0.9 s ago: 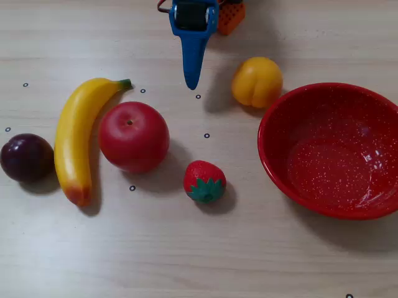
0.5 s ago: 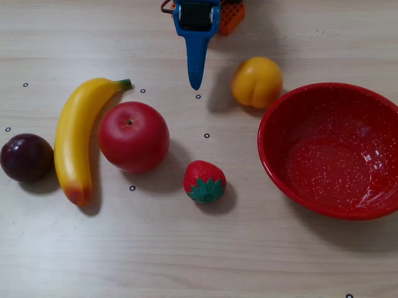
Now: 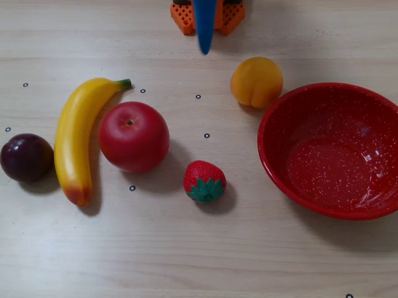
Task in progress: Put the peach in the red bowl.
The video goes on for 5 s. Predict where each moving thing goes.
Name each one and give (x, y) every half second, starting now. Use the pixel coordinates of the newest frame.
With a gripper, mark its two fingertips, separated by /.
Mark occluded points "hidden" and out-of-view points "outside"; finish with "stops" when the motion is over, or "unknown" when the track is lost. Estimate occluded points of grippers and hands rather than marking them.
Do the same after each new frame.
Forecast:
yellow-orange peach: (257, 83) (257, 83) (257, 83) (257, 83) (257, 83) (255, 86) (253, 90) (251, 92) (254, 55) (297, 26) (351, 68)
blue robot gripper: (205, 53)/(205, 48) (246, 57)/(239, 40) (238, 101)/(241, 65) (226, 84)/(241, 52) (257, 66)/(254, 39) (249, 102)/(255, 64) (242, 123)/(254, 76) (240, 124)/(253, 78) (245, 86)/(252, 45) (299, 57)/(284, 17) (368, 99)/(331, 54)

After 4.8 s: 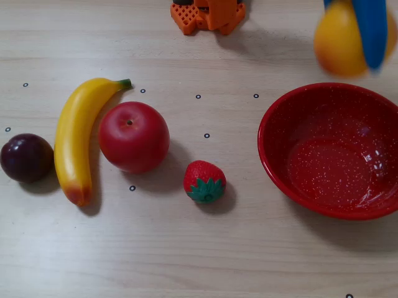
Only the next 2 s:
yellow-orange peach: (355, 37) (346, 114) (357, 148) (370, 156) (347, 171)
blue robot gripper: (374, 70)/(336, 27) (358, 143)/(324, 94) (317, 111)/(300, 79) (242, 55)/(239, 45) (208, 71)/(208, 66)

